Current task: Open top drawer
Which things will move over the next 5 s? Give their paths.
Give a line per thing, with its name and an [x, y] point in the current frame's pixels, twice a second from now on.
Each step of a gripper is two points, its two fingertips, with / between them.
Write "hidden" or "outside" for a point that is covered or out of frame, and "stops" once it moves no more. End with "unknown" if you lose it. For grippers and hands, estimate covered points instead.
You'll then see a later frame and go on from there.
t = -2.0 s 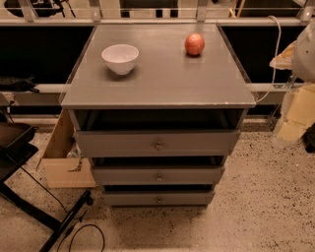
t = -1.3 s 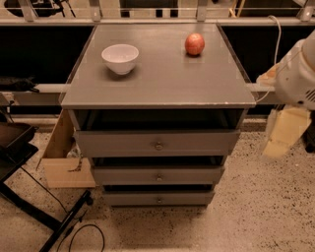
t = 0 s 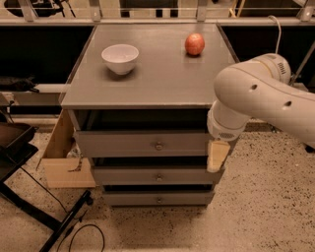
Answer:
gray top drawer: [158, 119] [158, 119] [158, 119] [158, 119] [158, 121] [158, 122] [158, 123] [158, 125] [158, 126] [158, 129] [158, 131]
robot gripper with yellow fingers: [212, 171]/[206, 141] [205, 170]/[201, 141] [198, 169]/[195, 142] [194, 168]/[192, 143] [195, 167]/[193, 146] [196, 167]/[194, 150] [197, 165]/[195, 149] [198, 164]/[195, 149] [198, 163]/[196, 149] [201, 168]/[198, 152] [204, 172]/[200, 154]

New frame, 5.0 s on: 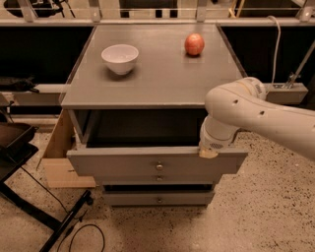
gray top drawer: [158, 131] [158, 134] [157, 136] [158, 134] [158, 133] [158, 133] [158, 133] [158, 133] [158, 135] [158, 140] [158, 146]
robot gripper with yellow fingers: [204, 172]/[200, 154] [208, 175]/[205, 157] [212, 179]/[208, 159] [211, 177]/[207, 158] [211, 175]/[207, 157] [213, 180]/[207, 151] [215, 180]/[211, 148] [210, 185]/[205, 153] [209, 187]/[205, 161] [212, 190]/[209, 168] [216, 195]/[213, 172]

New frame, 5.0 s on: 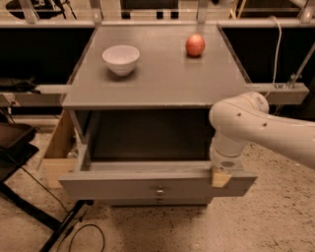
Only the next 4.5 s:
gray top drawer: [158, 146] [159, 148] [158, 151] [158, 154] [158, 157] [158, 162] [158, 164] stops
robot gripper with yellow fingers: [216, 195]/[213, 172] [218, 197]/[214, 174] [220, 201]/[217, 178] [225, 207]/[221, 183] [228, 212]/[223, 188] [232, 220]/[227, 194] [234, 222]/[228, 197] [234, 223]/[228, 197] [237, 230]/[229, 198] [242, 238]/[232, 201]

